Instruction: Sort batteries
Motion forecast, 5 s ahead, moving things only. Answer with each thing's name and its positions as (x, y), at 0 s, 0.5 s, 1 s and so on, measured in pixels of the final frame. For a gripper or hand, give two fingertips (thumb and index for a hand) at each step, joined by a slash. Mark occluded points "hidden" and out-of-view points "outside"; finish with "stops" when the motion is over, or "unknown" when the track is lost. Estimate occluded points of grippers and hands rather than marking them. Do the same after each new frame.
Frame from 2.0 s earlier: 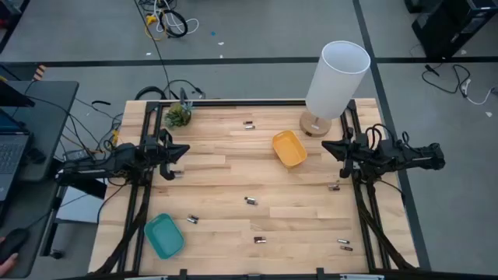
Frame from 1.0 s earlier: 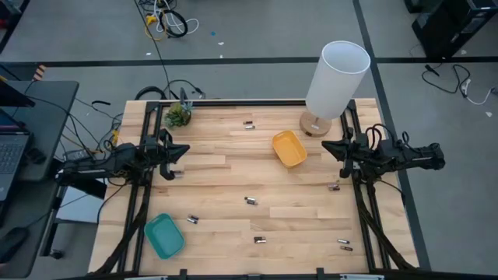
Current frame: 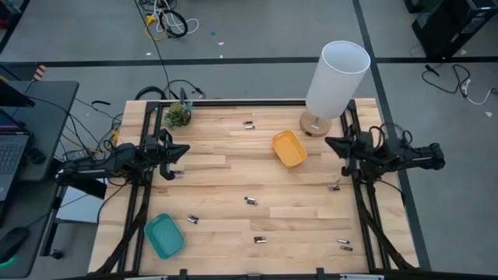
hand on the right: outside outside outside outside outside outside outside outside (282, 278)/(285, 271) (274, 276)/(276, 266) (274, 274)/(277, 261)
robot's left gripper: (190, 147)/(190, 147) (191, 148)/(191, 148) (192, 148)/(192, 148) (193, 139)/(193, 139) (199, 139)/(199, 140) (201, 144)/(201, 145) (203, 147)/(203, 148) (199, 140)/(199, 140) stops
robot's right gripper: (325, 139)/(326, 139) (341, 126)/(341, 126) (312, 146)/(312, 145) (292, 155)/(292, 154) (278, 136)/(279, 135) (261, 136)/(262, 134) (244, 135)/(246, 130) (248, 114)/(250, 108) (251, 119)/(252, 114) (246, 122)/(247, 117) (249, 123)/(250, 120)

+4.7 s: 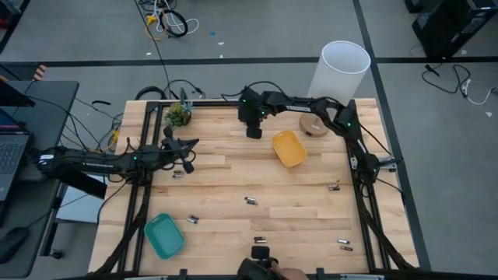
hand on the right: (271, 275)/(273, 264) (276, 272)/(279, 260) (281, 269)/(285, 256) (285, 270)/(290, 257) (289, 274)/(294, 263) (297, 278)/(303, 268) (291, 273)/(296, 261) (286, 270)/(288, 256) (281, 268)/(280, 253) stops
robot's left gripper: (199, 140)/(200, 140) (199, 140)/(200, 140) (199, 139)/(200, 140) (199, 137)/(199, 137) (207, 129)/(207, 130) (230, 127)/(231, 128) (241, 126)/(241, 126) stops
robot's right gripper: (247, 125)/(248, 121) (254, 123)/(254, 119) (253, 120)/(252, 117) (253, 120)/(253, 119) (249, 116)/(249, 116) (257, 110)/(257, 110) (255, 114)/(255, 114) (251, 118)/(251, 118) (249, 122)/(249, 122) stops

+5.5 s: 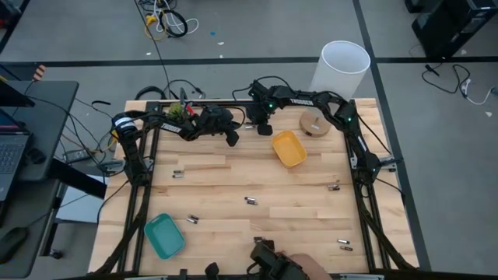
hand on the right: (282, 268)/(280, 253) (290, 273)/(294, 261) (293, 274)/(298, 262) (299, 275)/(304, 263) (301, 274)/(307, 261) (296, 274)/(301, 261) (286, 273)/(290, 260) (280, 271)/(282, 258) (280, 270)/(282, 256) (281, 271)/(282, 258) outside
robot's right gripper: (254, 125)/(254, 123) (259, 125)/(259, 122) (261, 124)/(260, 122) (266, 124)/(266, 123) (266, 123)/(266, 122) (261, 121)/(261, 119) (257, 121)/(257, 118) (256, 125)/(256, 123) (257, 128)/(256, 123) (258, 127)/(258, 126) (260, 120)/(260, 119)

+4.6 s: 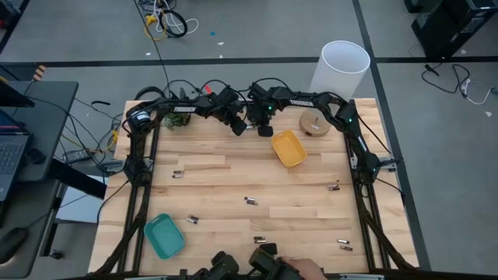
black battery: hidden hidden (265, 124) hidden hidden hidden (287, 143) stops
robot's left gripper: (243, 125)/(243, 125) (239, 118)/(239, 118) (230, 137)/(230, 137) (233, 148)/(233, 148) (234, 153)/(234, 154) (235, 152)/(235, 153) (237, 150)/(237, 150) (235, 147)/(235, 147) stops
robot's right gripper: (258, 126)/(258, 126) (262, 120)/(262, 120) (278, 134)/(278, 133) (287, 147)/(287, 145) (293, 148)/(295, 143) (312, 167)/(314, 162) (331, 189)/(331, 187) (332, 193)/(332, 189) (332, 191)/(332, 187) (332, 194)/(332, 190) (331, 193)/(331, 193)

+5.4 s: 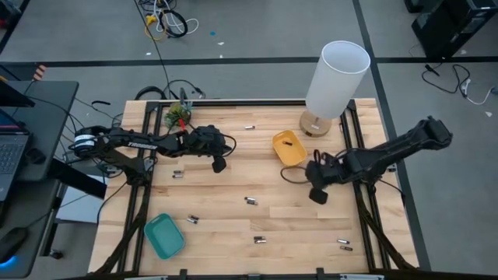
robot's left gripper: (232, 149)/(232, 149) (233, 152)/(233, 152) (231, 151)/(231, 151) (230, 152)/(231, 152) (225, 155)/(225, 155) (225, 155)/(225, 155) (225, 156)/(225, 156) (224, 159)/(224, 159) stops
robot's right gripper: (309, 180)/(309, 179) (291, 154)/(292, 153) (290, 144)/(291, 142) (292, 136)/(296, 132) (323, 138)/(326, 137) (332, 144)/(334, 143) (340, 152)/(340, 152) (339, 136)/(340, 136) (334, 137)/(334, 137) (326, 135)/(326, 135) (351, 134)/(351, 134)

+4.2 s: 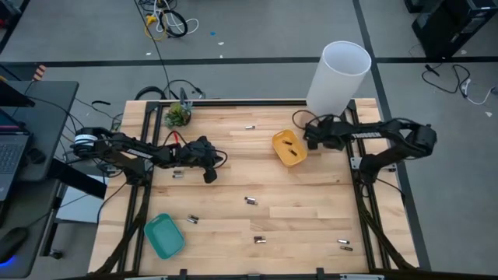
robot's right gripper: (329, 138)/(329, 138) (337, 134)/(337, 134) (354, 137)/(354, 137) (344, 138)/(344, 138) (346, 134)/(346, 134) (344, 131)/(344, 131) (330, 126)/(330, 126) (319, 132)/(319, 132) (337, 134)/(337, 134) (342, 126)/(342, 126) (342, 125)/(342, 125)

